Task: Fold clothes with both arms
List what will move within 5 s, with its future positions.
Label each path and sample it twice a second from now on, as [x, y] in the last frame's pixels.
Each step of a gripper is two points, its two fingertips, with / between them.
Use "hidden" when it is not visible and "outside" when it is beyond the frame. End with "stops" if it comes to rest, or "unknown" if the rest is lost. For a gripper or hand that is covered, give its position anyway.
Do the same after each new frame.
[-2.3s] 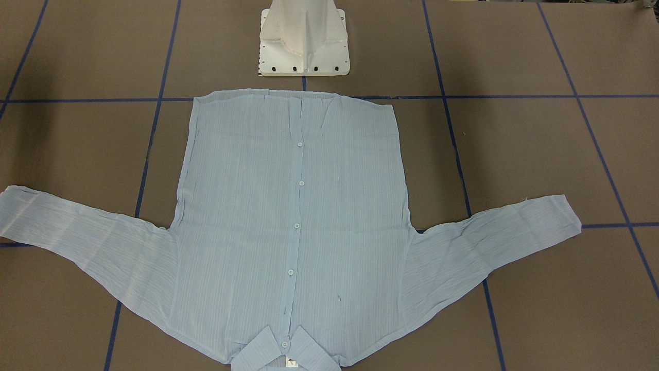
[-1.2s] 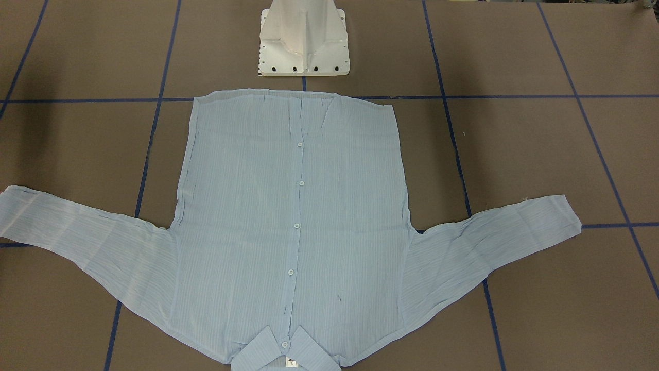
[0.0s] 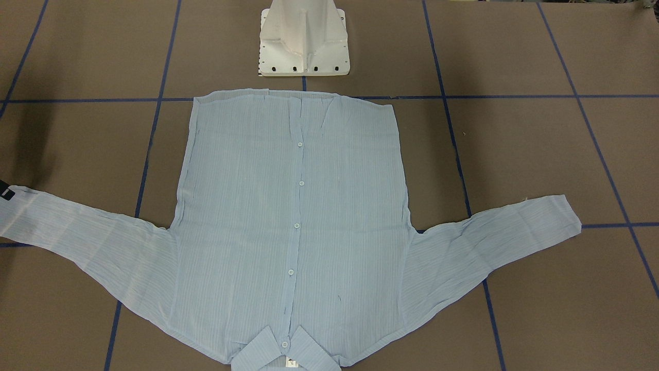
light blue button-up shirt: [289, 233] [289, 233] [289, 233] [289, 233] [290, 233] [296, 233] [302, 234] [306, 234] [311, 233] stops
robot's right gripper: [11, 197]/outside [18, 195]/outside [25, 194]/outside [22, 194]/[8, 189] [23, 190]/[22, 189] [39, 189]/[38, 189] [108, 212]/[107, 211] [224, 237]/[222, 236] [314, 241]/[313, 241] [344, 242]/[343, 242] [361, 241]/[340, 232]

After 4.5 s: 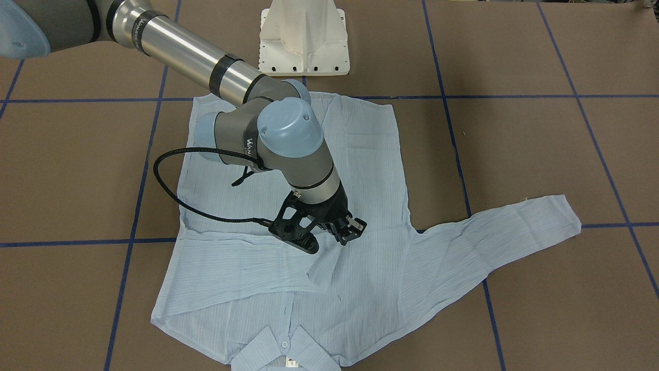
robot's left gripper: outside outside outside/[624, 141] [616, 182]/[587, 181] [592, 196]/[567, 196] [575, 200]/[552, 200] [571, 200]/[552, 201] [571, 198]/[552, 199] [564, 197]/[549, 198] [556, 196]/[556, 196] [523, 204]/[523, 204]
robot's right gripper: [344, 242]/[343, 242] [361, 241]/[339, 232] [371, 231]/[335, 217] [302, 233]/[270, 216] [213, 234]/[183, 218] [193, 235]/[163, 219] [189, 236]/[159, 220] [188, 235]/[158, 219] [187, 234]/[157, 218] [185, 231]/[155, 216] [167, 235]/[138, 219]

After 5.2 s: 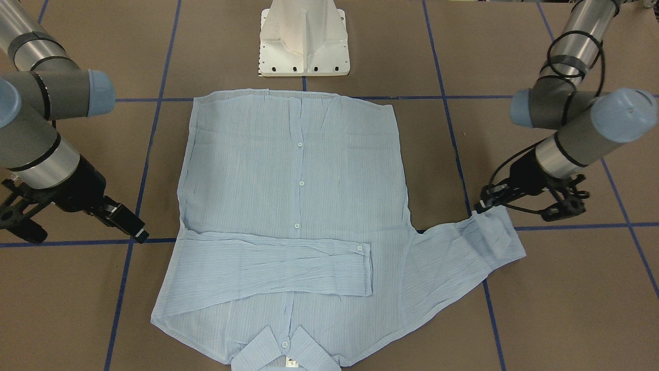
light blue button-up shirt: [309, 233] [298, 231] [293, 230] stops
robot's left gripper: [479, 210]/[479, 210] [338, 212]/[337, 212] [256, 195]/[253, 195] [242, 177]/[217, 179] [283, 148]/[251, 145] [358, 141]/[328, 134] [376, 146]/[346, 140] stops
robot's right gripper: [145, 239]/[115, 223] [89, 242]/[58, 227] [76, 241]/[45, 226] [77, 239]/[47, 223] [136, 188]/[107, 176] [200, 132]/[175, 122] [213, 105]/[191, 94] [206, 107]/[185, 96] [204, 108]/[186, 99] [200, 107]/[191, 102] [196, 103]/[196, 103]

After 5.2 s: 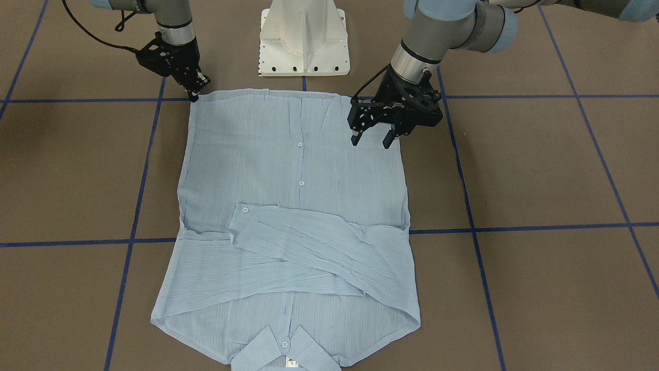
light blue button-up shirt: [291, 229] [286, 225] [286, 225] [286, 225] [286, 224] [286, 224] [287, 221] [288, 211] [290, 209] [290, 223] [291, 237]
robot's left gripper: [383, 147]/[354, 144] [390, 123]/[365, 124] [389, 102]/[366, 106] [387, 99]/[366, 104] [385, 102]/[369, 106] [379, 105]/[377, 105] [377, 84]/[377, 84] [369, 56]/[369, 56] [373, 53]/[373, 53] [388, 99]/[388, 99] [400, 156]/[400, 156]
robot's right gripper: [194, 101]/[194, 101] [181, 93]/[181, 93] [181, 93]/[181, 93] [182, 92]/[182, 92] [183, 92]/[183, 92] [183, 92]/[183, 92] [183, 91]/[183, 91] [184, 84]/[183, 84] [175, 84]/[175, 84] [156, 113]/[156, 113] [155, 176]/[155, 176]

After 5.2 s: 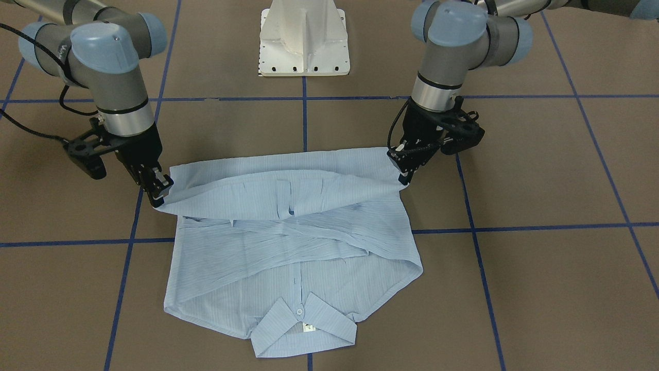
robot's left gripper: [403, 182]/[403, 182] [416, 231]/[416, 231] [426, 253]/[426, 253] [429, 257]/[429, 257] [428, 260]/[428, 260] [432, 260]/[422, 265] [429, 255]/[416, 261] stops
robot's right gripper: [158, 204]/[158, 204] [155, 262]/[155, 262] [160, 287]/[160, 287] [161, 295]/[161, 294] [159, 294]/[159, 294] [164, 296]/[160, 292] [180, 275]/[155, 255] [180, 219]/[156, 199] [184, 213]/[165, 193] [183, 210]/[170, 198] [176, 197]/[176, 197]

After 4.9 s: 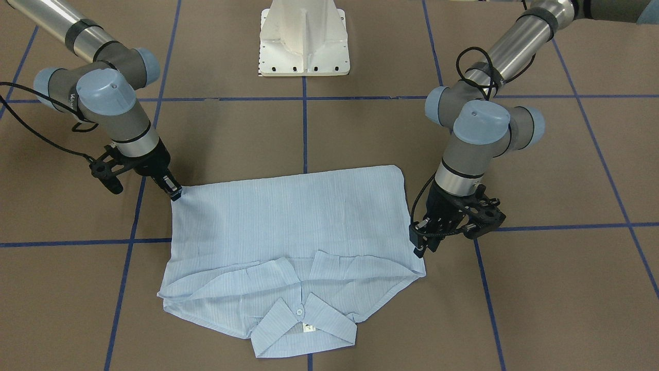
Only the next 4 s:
light blue button-up shirt: [293, 254] [268, 218] [244, 182] [233, 157] [229, 145] stops
robot's left gripper: [430, 250]/[418, 256] [428, 249]/[415, 255] [401, 216]/[388, 220] [359, 157]/[345, 159] [342, 128]/[327, 132] [344, 126]/[326, 132] [341, 131]/[324, 137] [341, 137]/[328, 143] [340, 145]/[334, 147]
robot's right gripper: [176, 199]/[176, 199] [167, 172]/[167, 172] [173, 85]/[173, 85] [186, 31]/[183, 29] [189, 58]/[166, 43] [175, 146]/[152, 131] [159, 188]/[136, 171] [157, 199]/[134, 181] [157, 204]/[134, 184]

